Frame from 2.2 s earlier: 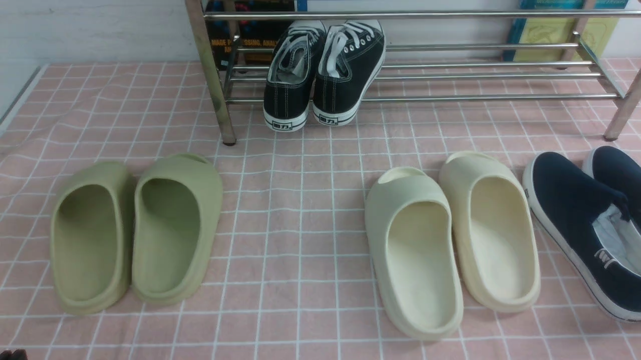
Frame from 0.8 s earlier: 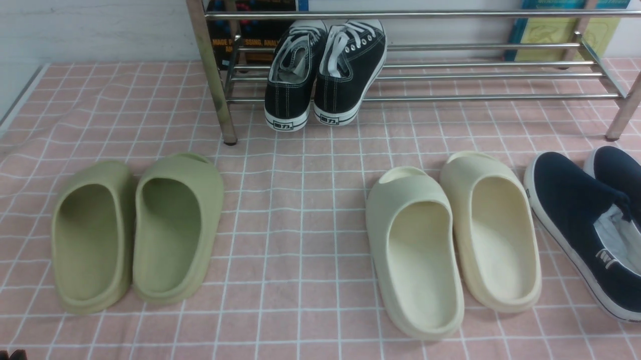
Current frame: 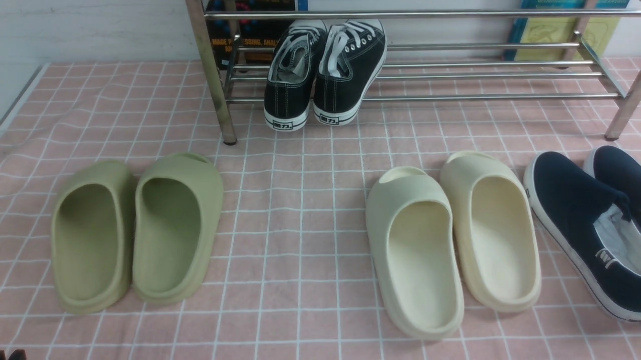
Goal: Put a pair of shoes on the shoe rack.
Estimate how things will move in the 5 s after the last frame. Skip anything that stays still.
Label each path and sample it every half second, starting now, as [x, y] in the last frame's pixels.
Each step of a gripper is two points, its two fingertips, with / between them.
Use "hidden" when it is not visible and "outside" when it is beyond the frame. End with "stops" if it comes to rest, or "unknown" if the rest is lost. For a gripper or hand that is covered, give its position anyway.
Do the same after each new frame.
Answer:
navy slip-on shoe: [592, 232] [592, 232] [592, 232] [594, 228] [574, 190] [539, 131] [503, 72] [504, 70] [504, 72] [499, 68] [489, 57]
robot's right gripper: outside outside [639, 248]/outside [603, 281]/[612, 277] [602, 175]/[605, 174] [539, 125]/[542, 125] [497, 95]/[499, 94] [495, 77]/[522, 71] [560, 128]/[562, 128] [518, 121]/[518, 121] [524, 111]/[540, 106]

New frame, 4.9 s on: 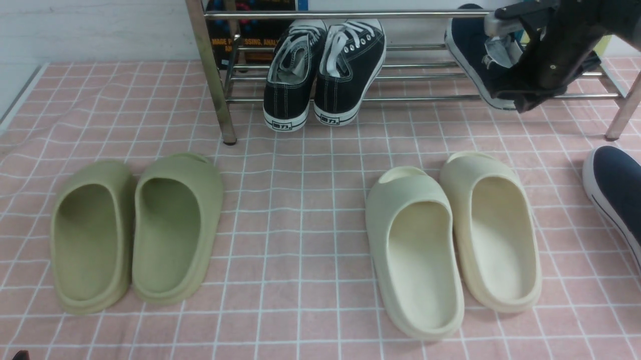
navy slip-on shoe: [623, 203] [623, 203] [623, 203] [627, 198] [619, 105] [596, 90] [562, 64] [551, 61] stops
robot's right gripper: [518, 108]/[525, 106] [596, 121]/[639, 111] outside outside [631, 151]/[634, 150] [587, 127]/[590, 127] [547, 91]/[550, 91] [540, 85]/[553, 82] [581, 31]/[593, 29] outside outside

